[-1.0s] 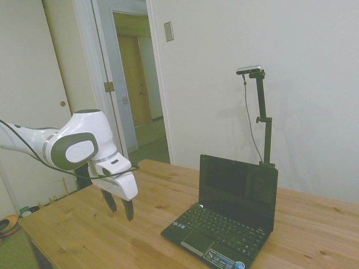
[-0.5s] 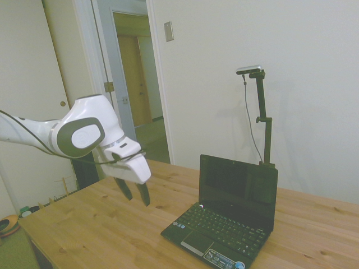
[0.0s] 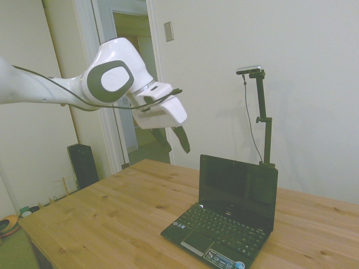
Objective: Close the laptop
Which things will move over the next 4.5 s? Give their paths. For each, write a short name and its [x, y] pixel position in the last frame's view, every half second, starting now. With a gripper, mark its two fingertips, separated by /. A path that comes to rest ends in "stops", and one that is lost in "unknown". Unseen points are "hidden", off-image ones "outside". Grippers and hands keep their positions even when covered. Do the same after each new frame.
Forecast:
black laptop: [227, 212] [227, 212] [227, 212] [227, 212] [227, 212] [227, 212] [226, 212] [224, 216] [221, 222] [219, 225]
robot gripper: [169, 151]/[188, 152] [214, 143]/[235, 145] [228, 151]/[249, 156] [235, 157]/[256, 162] [231, 155]/[249, 161] [234, 159]/[245, 162] [230, 162]/[235, 164] [221, 170]/[223, 171] [208, 182]/[211, 183] [201, 189]/[203, 191]

